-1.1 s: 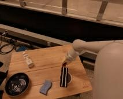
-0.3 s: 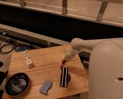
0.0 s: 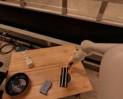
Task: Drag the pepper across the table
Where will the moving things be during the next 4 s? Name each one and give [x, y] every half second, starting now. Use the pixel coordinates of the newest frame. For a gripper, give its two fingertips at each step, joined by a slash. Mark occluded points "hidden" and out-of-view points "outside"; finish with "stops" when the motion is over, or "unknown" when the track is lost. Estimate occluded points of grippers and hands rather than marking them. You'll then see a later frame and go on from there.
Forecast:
dark red pepper: [70, 66] [76, 68] [71, 65] [70, 64] [69, 63] [67, 62] [67, 62] [66, 61] [65, 61]
robot's right gripper: [69, 63]/[72, 64] [75, 64]/[78, 65] [71, 62]/[74, 63] [72, 61]/[75, 62] [70, 60]/[73, 61] [67, 58]/[70, 59] [67, 58]/[69, 59] [65, 58]/[68, 59] [64, 58]/[67, 58]

